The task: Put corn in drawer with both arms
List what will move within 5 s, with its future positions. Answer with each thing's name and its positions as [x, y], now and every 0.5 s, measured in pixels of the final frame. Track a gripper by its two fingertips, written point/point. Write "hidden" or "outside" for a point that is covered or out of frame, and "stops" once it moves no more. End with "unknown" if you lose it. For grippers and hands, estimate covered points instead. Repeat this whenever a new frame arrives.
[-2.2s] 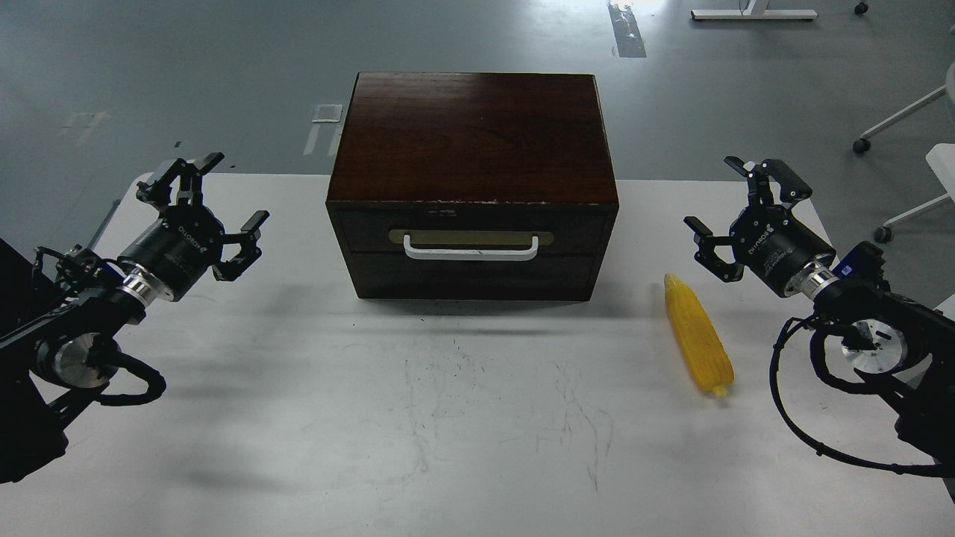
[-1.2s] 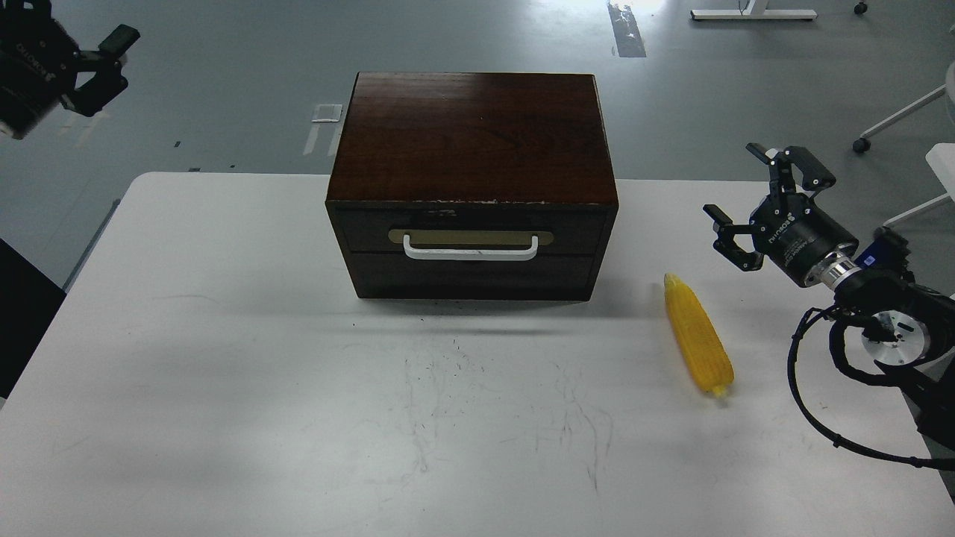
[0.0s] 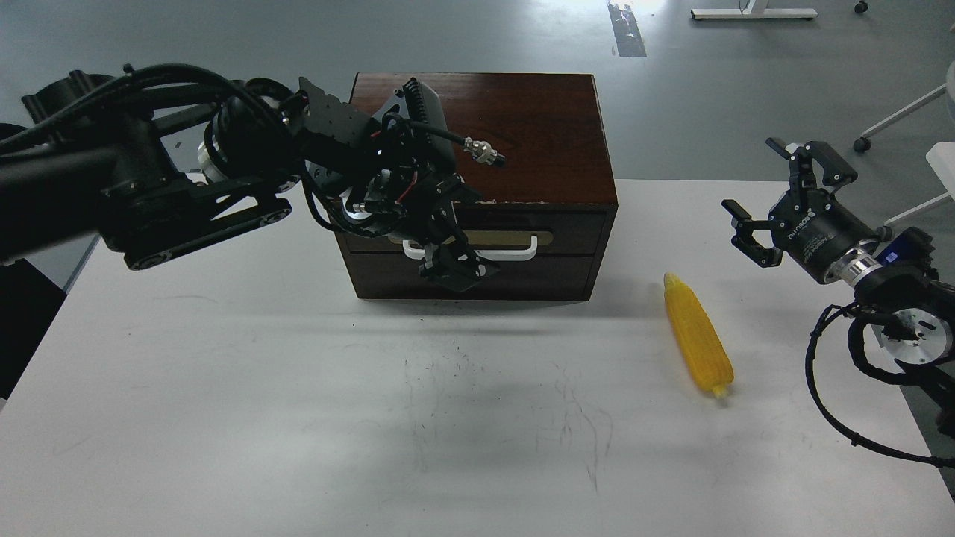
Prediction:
dark wooden drawer with white handle: [472, 227] [472, 227] [472, 227] [472, 227] [472, 227] [471, 228] [470, 237] [473, 251] [475, 262] stops
robot's left gripper: [495, 263]/[477, 198] [491, 278]/[480, 211] [482, 290]/[474, 224] [476, 299]/[469, 234] [472, 303]/[465, 239] [471, 314]/[465, 249] [460, 340]/[459, 274] [473, 385]/[476, 314] [478, 393]/[483, 320] [490, 370]/[496, 295] [566, 192]/[529, 168]
robot's right gripper: [773, 139]/[729, 195] [777, 138]/[733, 194] [790, 131]/[744, 189] [798, 132]/[751, 189] [798, 133]/[751, 190] [799, 134]/[752, 191] [798, 136]/[752, 193] [798, 136]/[751, 193] [795, 135]/[749, 192] [795, 135]/[748, 192] [803, 132]/[756, 190]

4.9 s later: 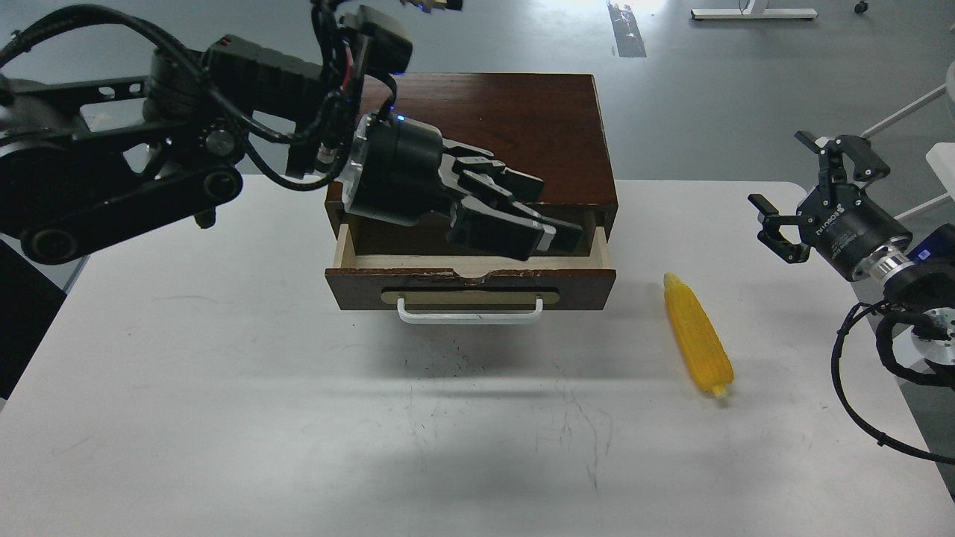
yellow corn cob: [698, 336] [698, 336] [698, 336] [698, 336] [698, 336] [696, 334] [681, 289] [652, 88] [516, 128] [491, 190] [487, 240]
robot's left gripper: [579, 248]/[547, 196] [365, 23]/[382, 99] [222, 76]/[271, 140] [233, 95]/[281, 156] [237, 96]/[285, 157] [241, 97]/[287, 158] [239, 96]/[285, 158] [238, 91]/[285, 152] [236, 89]/[282, 151] stops
robot's right gripper: [803, 132]/[756, 190] [822, 123]/[773, 183] [775, 147]/[769, 203] [714, 302]/[757, 309] [679, 330]/[723, 329] [675, 346]/[696, 345] [680, 327]/[689, 326] [658, 112]/[671, 108] [509, 161]/[517, 145] [501, 232]/[502, 205] [508, 265]/[510, 200]

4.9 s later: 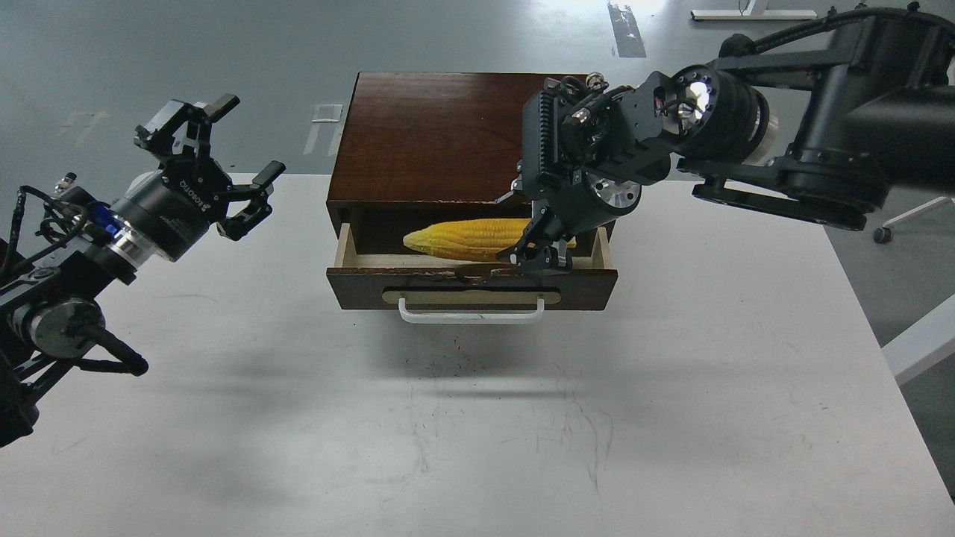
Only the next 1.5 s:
robot's left gripper: [230, 87]/[276, 150] [225, 83]/[273, 146] [230, 84]/[278, 147] [247, 102]/[291, 162]
robot's right gripper: [508, 266]/[509, 201] [491, 225]/[506, 157] [606, 32]/[630, 72] [719, 96]/[686, 157]

